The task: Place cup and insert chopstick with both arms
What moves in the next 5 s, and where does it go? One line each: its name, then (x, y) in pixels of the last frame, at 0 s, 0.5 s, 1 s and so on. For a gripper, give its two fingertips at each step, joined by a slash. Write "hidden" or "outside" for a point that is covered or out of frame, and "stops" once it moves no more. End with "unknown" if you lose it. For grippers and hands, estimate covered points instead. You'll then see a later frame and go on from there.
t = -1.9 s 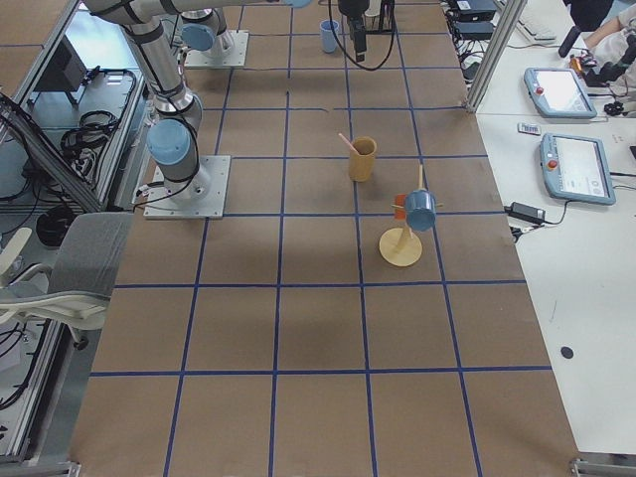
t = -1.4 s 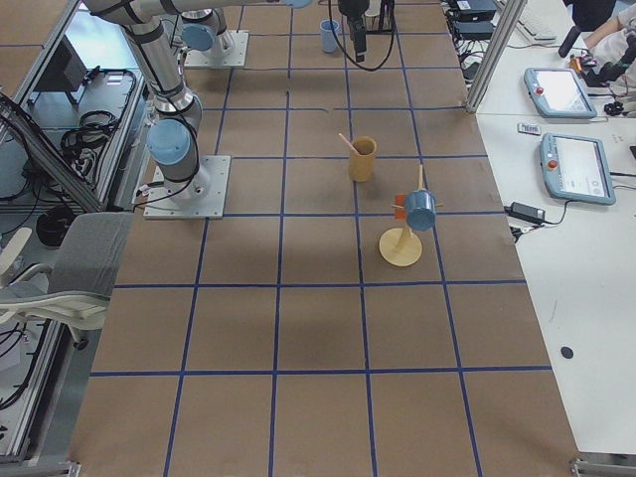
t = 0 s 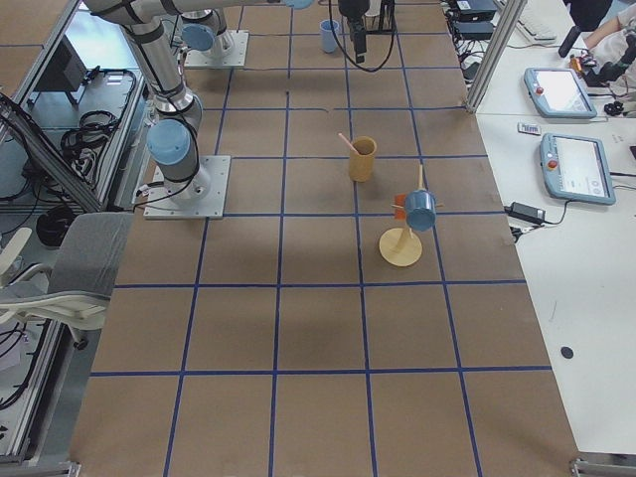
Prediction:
light blue cup: (329, 36) (329, 36) (329, 36) (329, 36) (329, 36) hidden hidden hidden hidden (336, 40) (330, 52)
robot's left gripper: outside outside outside (333, 7)/(331, 20) (334, 18)/(331, 30) (329, 23)/(326, 36) (327, 31)/(325, 37) (330, 32)/(329, 32) (334, 28)/(334, 29) (339, 36)/(340, 36) (335, 54)/(336, 55)
robot's right gripper: (355, 41)/(360, 62) (356, 41)/(361, 62) (356, 42)/(361, 62) (358, 45)/(362, 66) (362, 62)/(368, 84) (359, 86)/(368, 109) (352, 112)/(359, 135) (349, 121)/(355, 143) (348, 127)/(353, 150) stops

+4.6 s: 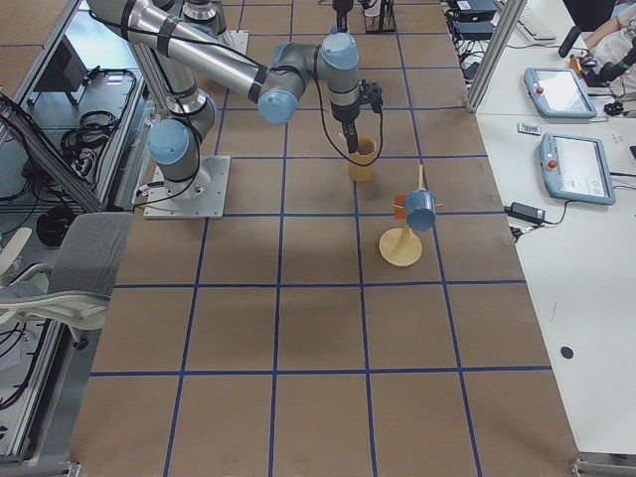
light blue cup: (336, 40) (329, 55) (322, 70) (315, 86) stops
pink chopstick: (354, 150) (354, 150) (354, 150) (354, 150) (354, 150) (354, 150) (354, 150) (354, 150) (355, 149) (355, 140) (355, 131)
robot's left gripper: (340, 38)/(340, 39) (333, 58)/(333, 59) (319, 75)/(320, 75) (316, 79)/(316, 80) (320, 68)/(322, 79) (336, 21)/(337, 35) outside outside outside stops
robot's right gripper: (347, 129)/(353, 152) (347, 130)/(353, 152) (345, 130)/(351, 153) (340, 131)/(347, 153) (339, 134)/(345, 153) (341, 139)/(344, 150) (342, 141)/(344, 148) (343, 140)/(344, 145) (344, 141)/(345, 143) (347, 135)/(347, 137) (345, 121)/(345, 124)

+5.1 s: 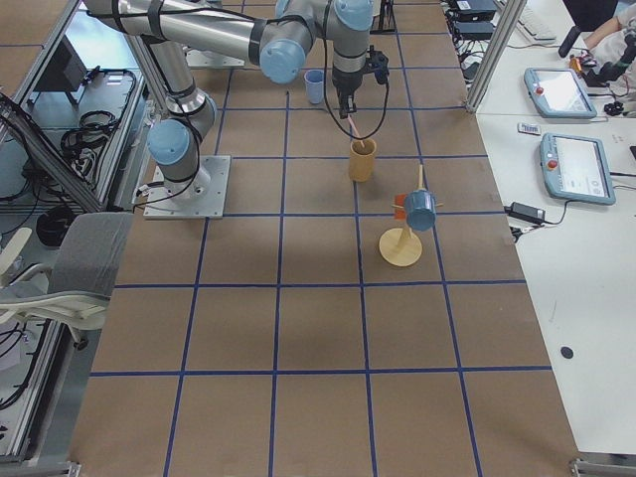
pink chopstick: (355, 128) (352, 114) (346, 98) (337, 82) (329, 66) (320, 56) (312, 53) (311, 58) (310, 63) (309, 66) (310, 69)
robot's right gripper: (344, 115)/(344, 117) (340, 101)/(341, 103) (339, 80)/(340, 83) (332, 64)/(333, 66) (318, 48)/(318, 50) (309, 32)/(309, 34) (302, 32)/(302, 34) (300, 36)/(300, 38) (300, 41)/(300, 43) (301, 47)/(301, 49) (301, 49)/(301, 51)

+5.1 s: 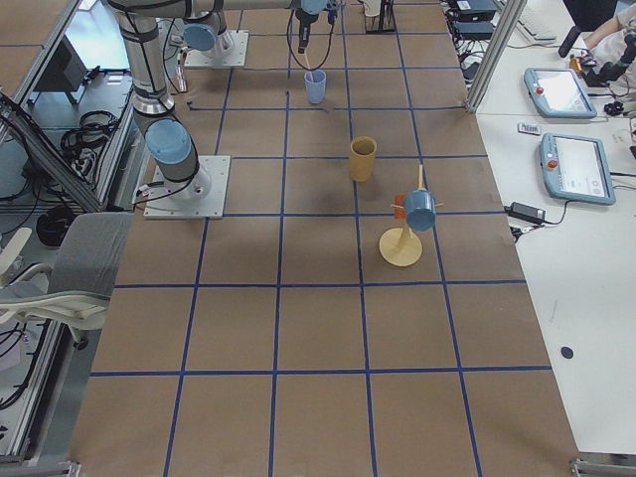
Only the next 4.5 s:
robot's right gripper: (301, 51)/(301, 53) (306, 52)/(306, 54) (315, 42)/(315, 55) (333, 37)/(337, 53) (351, 42)/(353, 61) (353, 52)/(355, 71) (355, 58)/(358, 77) stops

